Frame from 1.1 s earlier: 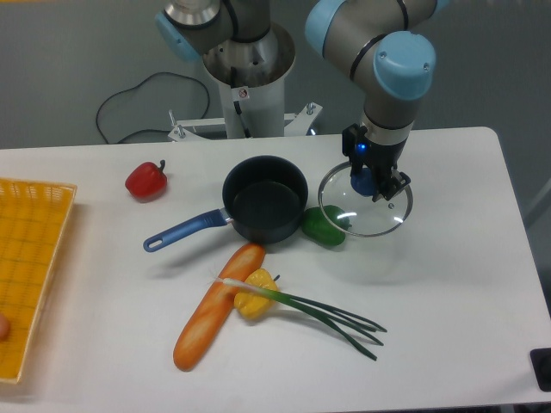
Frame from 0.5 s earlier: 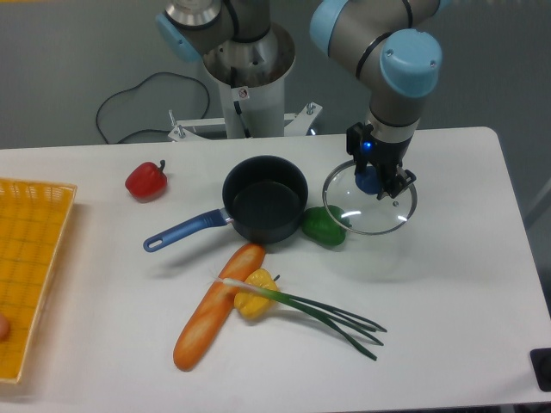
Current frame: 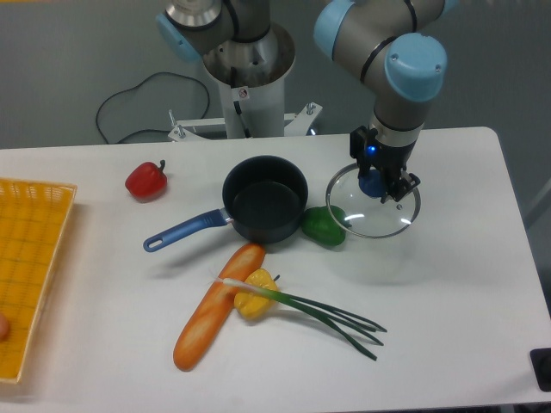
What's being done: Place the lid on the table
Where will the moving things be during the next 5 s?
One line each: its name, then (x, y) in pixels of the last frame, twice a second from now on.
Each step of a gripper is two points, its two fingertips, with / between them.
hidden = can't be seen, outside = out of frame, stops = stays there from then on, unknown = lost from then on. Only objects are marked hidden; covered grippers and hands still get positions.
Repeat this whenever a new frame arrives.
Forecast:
glass lid with blue knob: (373, 200) (393, 216) (402, 229) (404, 242) (406, 254) (403, 253) (397, 250) stops
gripper: (383, 198)/(365, 180) (406, 216)/(387, 198) (421, 231)/(399, 216) (427, 249)/(404, 235) (420, 251)/(397, 237) (418, 251)/(395, 237) (411, 248)/(388, 233) (410, 249)/(387, 234) (411, 249)/(386, 234) (417, 252)/(382, 230) (428, 254)/(388, 230)

